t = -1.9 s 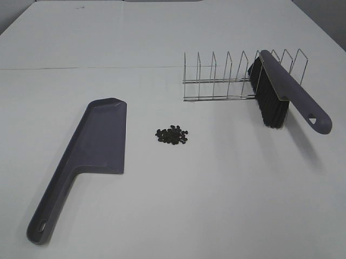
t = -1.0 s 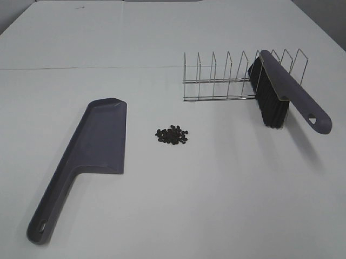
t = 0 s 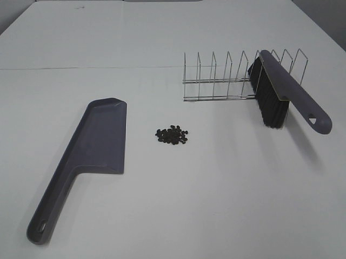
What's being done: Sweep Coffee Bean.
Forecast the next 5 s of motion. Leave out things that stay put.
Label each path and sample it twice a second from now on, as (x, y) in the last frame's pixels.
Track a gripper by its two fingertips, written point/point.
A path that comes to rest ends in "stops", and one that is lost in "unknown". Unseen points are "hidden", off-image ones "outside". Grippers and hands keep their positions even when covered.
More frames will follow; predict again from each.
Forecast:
left gripper: outside outside outside outside outside (0, 172)/(42, 172) (9, 186)/(63, 186) (25, 191)/(75, 191) (41, 184)/(75, 186) (50, 181)/(74, 184) (51, 181)/(74, 185)

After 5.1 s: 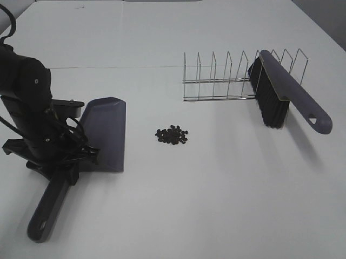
dark purple dustpan: (87, 156) (78, 146) (85, 165) (85, 165) (85, 164) (84, 164) (84, 164) (84, 164) (84, 164) (80, 161) (84, 160)
purple brush with black bristles: (283, 93) (283, 93) (283, 93) (283, 93) (283, 93) (283, 93) (283, 93) (282, 93) (286, 89) (306, 64) (294, 71)
left gripper: (51, 181)/(74, 185) (38, 169)/(61, 174) (44, 186)/(67, 193) (44, 186)/(67, 192) (43, 185)/(67, 191) (43, 185)/(68, 191) (43, 185)/(68, 191) (43, 185)/(68, 191) (43, 184)/(67, 191) (41, 183)/(65, 189) (47, 180)/(69, 187)
right gripper: outside outside outside outside outside (259, 81)/(304, 81) (260, 91)/(300, 89) (267, 96)/(296, 93) (272, 94)/(296, 89) (289, 70)/(318, 65) (276, 79)/(303, 73)

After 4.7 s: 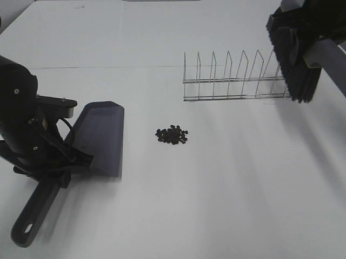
dark purple dustpan: (79, 160) (89, 159) (90, 159) (93, 157) stops
purple brush with black bristles: (312, 54) (278, 86) (258, 112) (234, 137) (193, 142) (142, 141) (129, 138) (164, 130) (212, 120) (214, 133) (165, 143)
pile of coffee beans: (172, 135) (172, 135) (172, 135) (172, 135) (168, 136) (125, 139) (112, 140) stops
left gripper: (41, 182)/(65, 188) (51, 179)/(73, 186) (52, 179)/(73, 187) (54, 176)/(74, 184) (55, 176)/(75, 184) (54, 177)/(74, 185) (54, 177)/(74, 185) (54, 177)/(74, 186) (54, 177)/(75, 186) (55, 179)/(76, 187) (56, 180)/(77, 188)
right gripper: (295, 65)/(324, 58) (260, 92)/(284, 86) (241, 115)/(262, 109) (217, 138)/(236, 132) (176, 141)/(198, 139) (133, 132)/(157, 134) (122, 127)/(146, 129) (154, 124)/(176, 123) (199, 121)/(218, 116) (196, 135)/(217, 131) (150, 135)/(173, 135)

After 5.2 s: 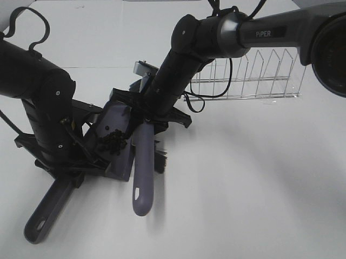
purple brush with black bristles: (144, 147) (125, 137) (134, 112) (191, 102) (246, 109) (297, 117) (285, 108) (274, 99) (268, 91) (264, 87) (263, 85)
pile of coffee beans: (114, 141) hidden (101, 141) (101, 141) (100, 142) (100, 143) (100, 143) (100, 143) (99, 144) (98, 145) (99, 143)
right gripper: (130, 135)/(154, 137) (116, 126)/(142, 130) (123, 101)/(152, 105) (172, 105)/(203, 99) (229, 117)/(258, 109) (283, 128)/(310, 119) (271, 116)/(297, 108) (260, 104)/(285, 97) (255, 96)/(279, 91) (250, 91)/(274, 87) (247, 67)/(275, 68)

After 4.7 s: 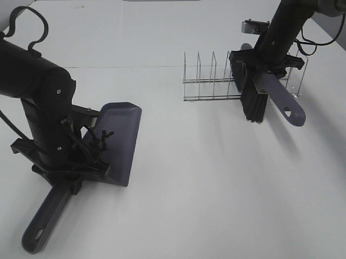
dark purple dustpan: (91, 165) (97, 158) (103, 151) (111, 143) (114, 141) stops
pile of coffee beans: (97, 146) (100, 141) (105, 136) (112, 132) (114, 132) stops
left gripper: (54, 187)/(75, 195) (61, 181)/(82, 187) (69, 173)/(90, 179) (79, 164)/(100, 170) (75, 151)/(107, 157) outside outside outside outside outside outside
right gripper: (248, 89)/(273, 85) (246, 57)/(276, 59) (249, 40)/(283, 46) (263, 66)/(301, 72) (288, 89)/(331, 95) outside outside outside outside outside outside

